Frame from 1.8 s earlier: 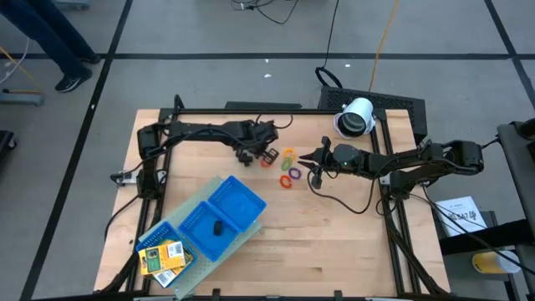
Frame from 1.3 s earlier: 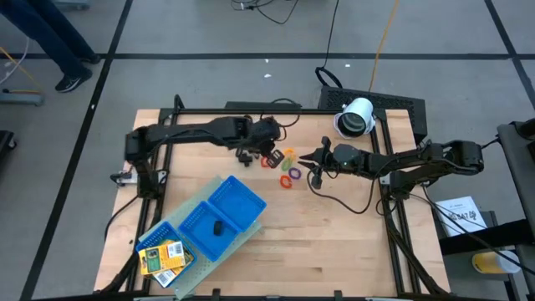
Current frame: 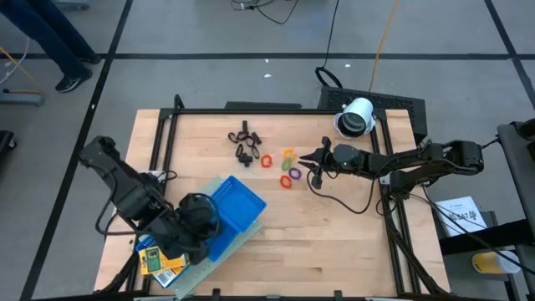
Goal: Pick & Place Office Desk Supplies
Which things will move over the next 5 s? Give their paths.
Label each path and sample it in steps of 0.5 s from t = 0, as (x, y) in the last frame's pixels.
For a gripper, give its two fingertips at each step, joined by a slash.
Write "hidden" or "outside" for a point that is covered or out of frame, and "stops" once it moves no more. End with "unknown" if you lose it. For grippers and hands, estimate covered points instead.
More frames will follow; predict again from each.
robot's left gripper: (218, 229)/(219, 234) (214, 215)/(218, 227) (231, 216)/(231, 230) (232, 200)/(232, 212) (218, 134)/(224, 142) (240, 125)/(248, 128) (241, 134)/(249, 136) (232, 133)/(240, 134) (233, 139)/(241, 140) (231, 137)/(239, 138) (230, 137)/(237, 137)

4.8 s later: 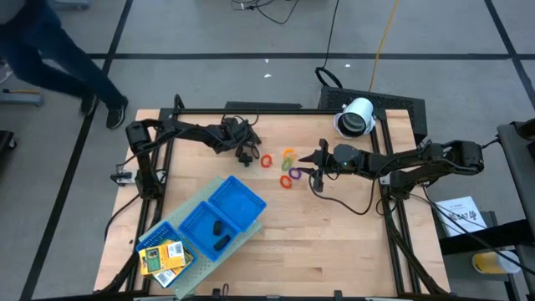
robot's left gripper: (229, 136)/(238, 137) (234, 138)/(236, 138) (244, 138)/(245, 138) (248, 132)/(248, 132) (250, 148)/(251, 148) (250, 156)/(252, 157) stops

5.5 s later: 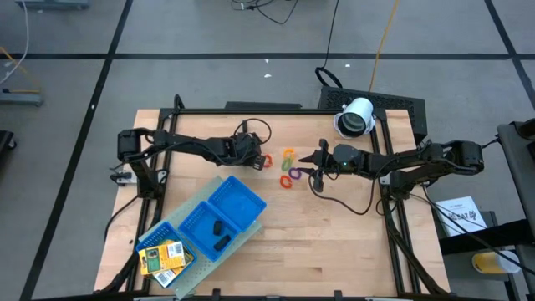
rolled black hair tie: hidden hidden hidden hidden hidden (246, 170) (221, 206) (210, 224) (214, 228) (206, 236) (203, 240)
robot's left gripper: (247, 154)/(252, 156) (244, 152)/(253, 155) (246, 151)/(248, 152) (247, 152)/(248, 152) (254, 142)/(255, 142) (254, 160)/(254, 160) (221, 220)/(221, 220) (215, 225)/(214, 229) (217, 216)/(216, 228) (210, 227)/(208, 241) (208, 230)/(204, 245)

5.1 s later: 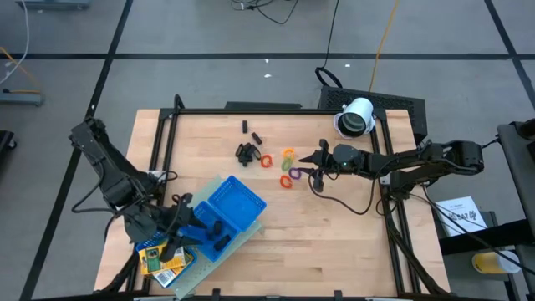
rolled black hair tie: (203, 241) (207, 240) (211, 240) stops
robot's left gripper: (208, 230)/(204, 244) (210, 230)/(205, 245) (216, 225)/(211, 241) (225, 220)/(218, 237) (231, 161)/(228, 180) (249, 113)/(259, 122) (249, 112)/(258, 115) (247, 121)/(257, 123) (242, 125)/(251, 126) (242, 127)/(251, 127) (241, 128)/(243, 128)

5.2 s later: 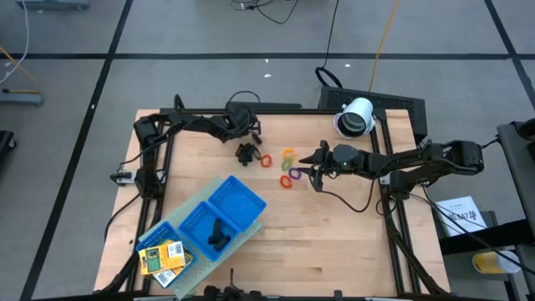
rolled black hair tie: hidden hidden hidden hidden (210, 232) (209, 236) (208, 239) stops
robot's left gripper: (243, 127)/(244, 127) (258, 113)/(258, 113) (266, 147)/(266, 147) (223, 218)/(223, 219) (210, 225)/(211, 231) (220, 210)/(221, 223) (237, 155)/(242, 166) (253, 133)/(262, 141) (262, 140)/(270, 146) (253, 148)/(261, 153) (247, 147)/(255, 151)

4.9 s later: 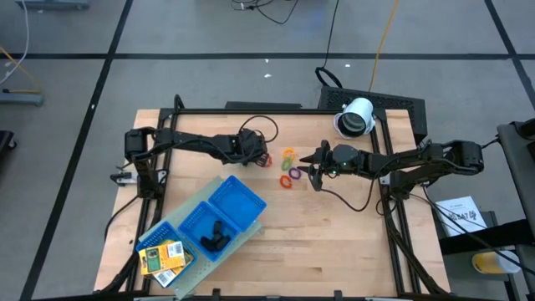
black hair tie loop: hidden hidden hidden hidden hidden hidden (248, 184) (240, 195) (227, 214) (219, 227) (217, 232)
robot's left gripper: (247, 146)/(255, 150) (247, 154)/(254, 158) (247, 151)/(255, 155) (248, 150)/(255, 153) (252, 152)/(253, 152) (257, 145)/(258, 145) (257, 162)/(258, 164) (225, 236)/(224, 237) (219, 229)/(219, 231) (218, 228)/(218, 238) (235, 208)/(233, 222)

